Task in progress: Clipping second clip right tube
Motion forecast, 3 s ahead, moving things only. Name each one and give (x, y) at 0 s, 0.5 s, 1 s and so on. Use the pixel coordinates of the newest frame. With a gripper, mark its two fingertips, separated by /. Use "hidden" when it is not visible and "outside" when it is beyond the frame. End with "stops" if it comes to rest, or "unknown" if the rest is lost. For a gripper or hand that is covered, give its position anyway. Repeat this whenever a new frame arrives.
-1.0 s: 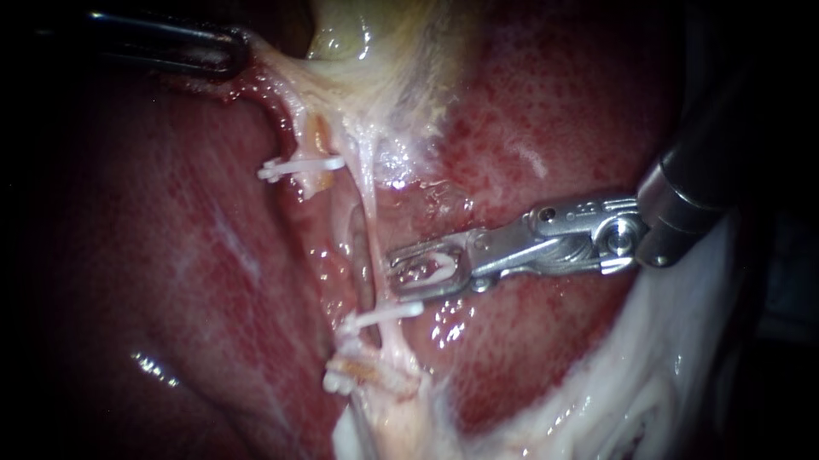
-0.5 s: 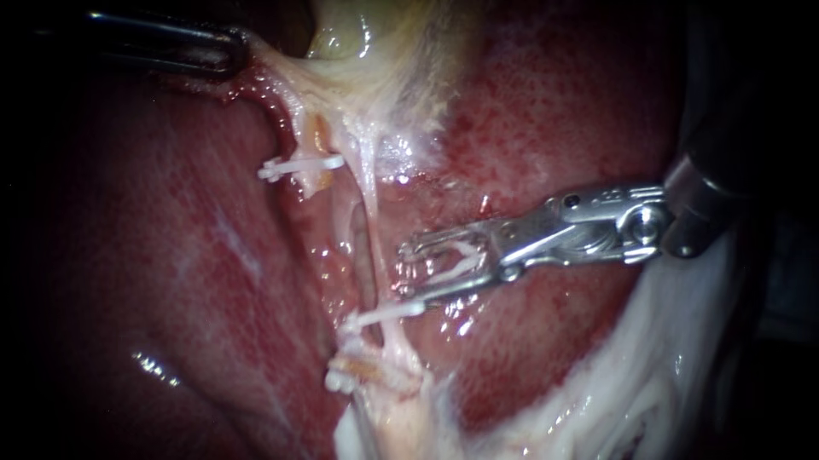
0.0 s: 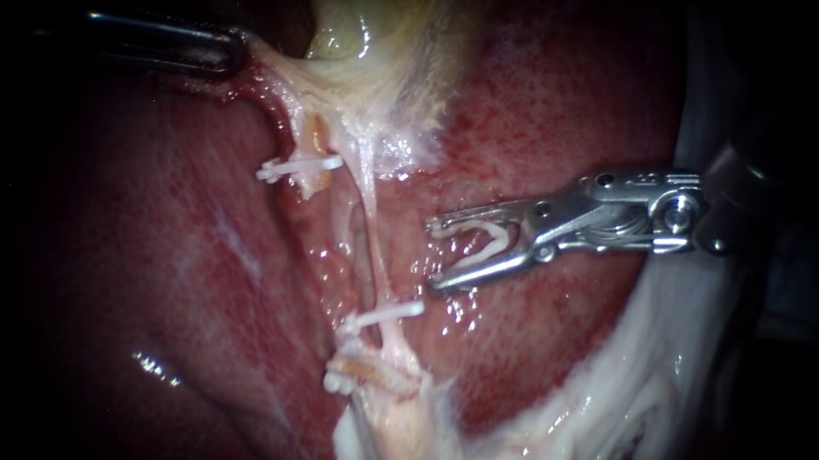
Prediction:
white surgical clip: (472, 245) (433, 267) (403, 284) (379, 312) (375, 323) (372, 321) (370, 318)
white surgical clip: (381, 316) (381, 316) (379, 319) (374, 331) (370, 341) (367, 345) (363, 349)
right metal clip applier: (429, 227)/(430, 286) (389, 252)/(388, 308) (359, 267)/(358, 327) (330, 297)/(336, 359) (324, 312)/(333, 366) (322, 314)/(328, 353) (321, 317)/(323, 339)

